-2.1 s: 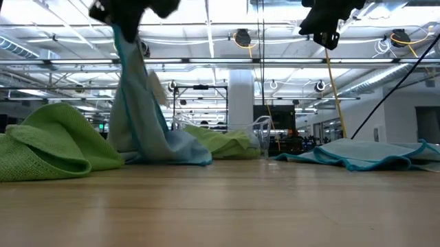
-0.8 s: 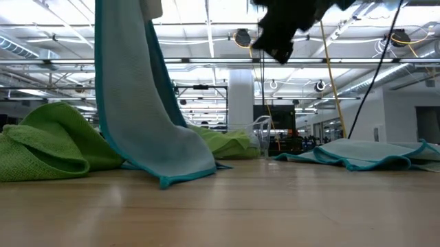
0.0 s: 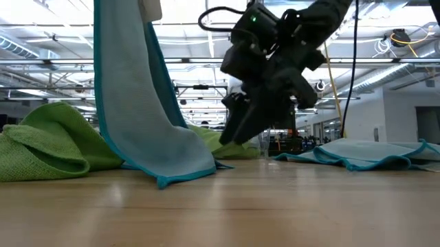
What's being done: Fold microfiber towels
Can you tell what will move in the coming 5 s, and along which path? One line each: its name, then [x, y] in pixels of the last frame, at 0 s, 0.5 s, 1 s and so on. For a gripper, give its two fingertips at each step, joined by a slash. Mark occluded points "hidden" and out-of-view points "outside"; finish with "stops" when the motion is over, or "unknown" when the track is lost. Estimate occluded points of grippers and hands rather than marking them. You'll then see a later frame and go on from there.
light blue towel with teal trim and tags: [142, 102] [142, 102] [143, 102] [144, 103] [151, 102] [177, 101] [203, 100] [229, 99] [226, 101] [223, 102] [220, 103]
robot's right gripper: [235, 145]/[224, 145] [237, 164]/[224, 160] [227, 165]/[220, 163] [230, 179]/[225, 178] [229, 134]/[229, 134] [244, 47]/[244, 47] [274, 12]/[274, 12] outside outside outside outside

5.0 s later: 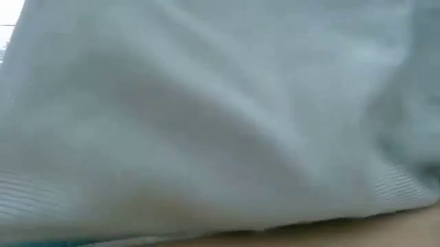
light blue towel with teal trim and tags: [220, 103] [227, 102] [266, 55] [306, 21] [279, 71] [253, 120] [276, 72] [340, 64] [244, 138] [249, 127] [254, 115]
robot's left gripper: outside outside outside [168, 8]/[168, 8] [167, 73]/[167, 73] [165, 77]/[165, 77] outside outside [161, 83]/[161, 83] [164, 67]/[164, 67] [161, 65]/[162, 65]
robot's right gripper: outside outside outside [304, 21]/[304, 21] [307, 77]/[307, 77] [308, 68]/[308, 68] outside [325, 2]/[325, 2] [314, 87]/[314, 87] [303, 64]/[303, 64] [306, 64]/[306, 64]

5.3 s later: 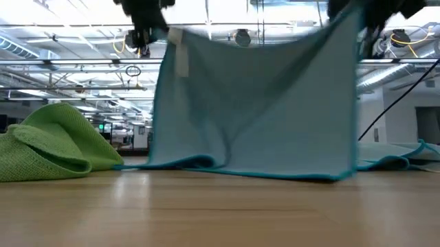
light blue towel with teal trim and tags: [257, 108] [297, 114] [250, 116] [236, 121] [232, 123] [241, 125] [243, 128] [242, 132] [241, 135] [238, 137] [236, 139]
robot's left gripper: [169, 34]/[169, 33] [174, 25]/[174, 25] [122, 39]/[122, 38] [151, 54]/[151, 53] [157, 61]/[157, 61] [145, 59]/[144, 59] [136, 74]/[137, 73] [101, 107]/[101, 107] [153, 105]/[153, 105] [158, 94]/[158, 94] [139, 105]/[140, 104]
robot's right gripper: [351, 2]/[351, 2] outside [336, 57]/[336, 57] [339, 58]/[339, 58] [318, 63]/[318, 63] [348, 68]/[348, 68] [330, 63]/[330, 63] [311, 40]/[311, 40] [294, 64]/[294, 64] [299, 72]/[299, 72] [324, 88]/[324, 88]

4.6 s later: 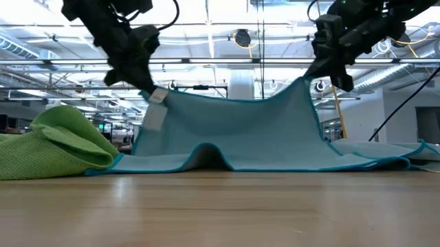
light blue towel with teal trim and tags: [237, 137] [235, 139] [237, 144] [237, 150] [237, 154] [241, 156] [241, 156] [241, 156] [241, 156] [220, 160] [206, 162]
green microfiber towel: [53, 146] [53, 146] [53, 146] [53, 146] [53, 146] [47, 148] [35, 146] [32, 140] [33, 139] [28, 141] [25, 142]
robot's left gripper: [156, 94]/[156, 94] [139, 106]/[139, 106] [129, 119]/[129, 119] [129, 111]/[129, 109] [132, 112]/[133, 100] [97, 118]/[108, 92] [5, 157]/[4, 160] [123, 95]/[127, 83] [118, 163]/[118, 159] [67, 177]/[67, 177] [27, 124]/[26, 123]
robot's right gripper: [304, 78]/[304, 78] [329, 98]/[329, 98] [351, 122]/[351, 122] [357, 123]/[357, 123] [355, 122]/[361, 135] [315, 69]/[321, 92] [321, 64]/[327, 87] [314, 79]/[321, 97] [315, 87]/[318, 97] [312, 81]/[315, 91] [321, 83]/[324, 93]

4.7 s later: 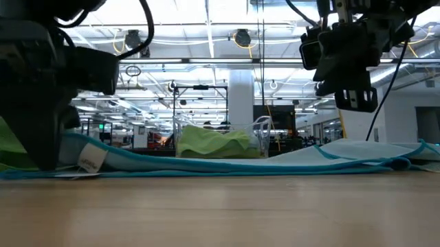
light blue towel with teal trim and tags: [206, 162] [206, 162] [208, 163] [211, 166] [215, 170] [217, 171] [217, 171] [217, 171] [217, 171] [215, 170] [207, 166]
robot's left gripper: [46, 171]/[45, 170] [89, 82]/[89, 80] [106, 144]/[106, 143] [56, 181]/[56, 181] [26, 186]/[26, 186] [10, 133]/[10, 133] [95, 103]/[98, 91] [91, 135]/[88, 122] [89, 155]/[84, 146] [75, 168]/[71, 165] [115, 126]/[115, 126]
robot's right gripper: [317, 82]/[319, 93] [314, 85]/[317, 95] [311, 136]/[312, 138] [327, 167]/[328, 168] [372, 174]/[373, 175] [345, 124]/[348, 128] [323, 81]/[324, 88] [330, 69]/[329, 75] [334, 62]/[331, 69] [297, 39]/[296, 47] [199, 65]/[201, 76]

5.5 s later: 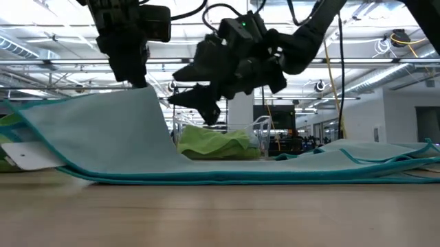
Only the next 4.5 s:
light blue towel with teal trim and tags: [192, 152] [190, 152] [187, 152] [193, 150] [199, 149] [213, 145] [222, 141] [218, 138] stops
robot's left gripper: [143, 88]/[143, 88] [141, 88]/[141, 87] [137, 85]/[137, 84] [138, 83]/[138, 82] [78, 112]/[84, 94] [88, 128]/[98, 108] [97, 152]/[103, 138] [103, 104]/[106, 77] [125, 128]/[116, 98] [111, 137]/[103, 121]
robot's right gripper: [173, 79]/[170, 100] [152, 80]/[149, 99] [142, 84]/[141, 92] [143, 91]/[142, 91] [154, 88]/[154, 88] [175, 58]/[175, 58] [175, 58]/[175, 58] [174, 44]/[174, 44] [179, 44]/[179, 44] [180, 45]/[180, 45]

